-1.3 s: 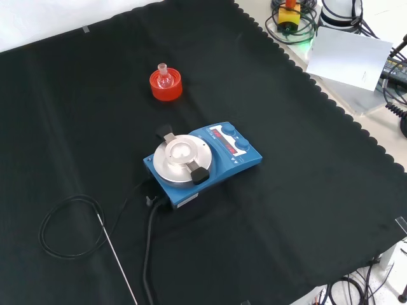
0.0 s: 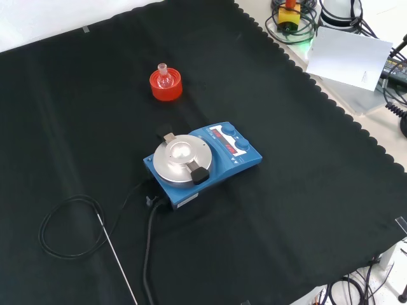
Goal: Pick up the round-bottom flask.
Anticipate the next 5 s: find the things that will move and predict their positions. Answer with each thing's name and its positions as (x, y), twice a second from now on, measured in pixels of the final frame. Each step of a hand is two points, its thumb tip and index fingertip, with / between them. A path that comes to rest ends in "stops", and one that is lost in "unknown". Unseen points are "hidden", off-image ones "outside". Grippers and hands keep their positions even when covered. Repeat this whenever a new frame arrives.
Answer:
five-fingered robot hand: outside outside (189, 16)/(155, 8) (182, 39)/(147, 29) (173, 49)/(140, 40) (171, 58)/(140, 51) (170, 69)/(142, 64) (171, 70)/(145, 66) (172, 72)/(148, 68) stops

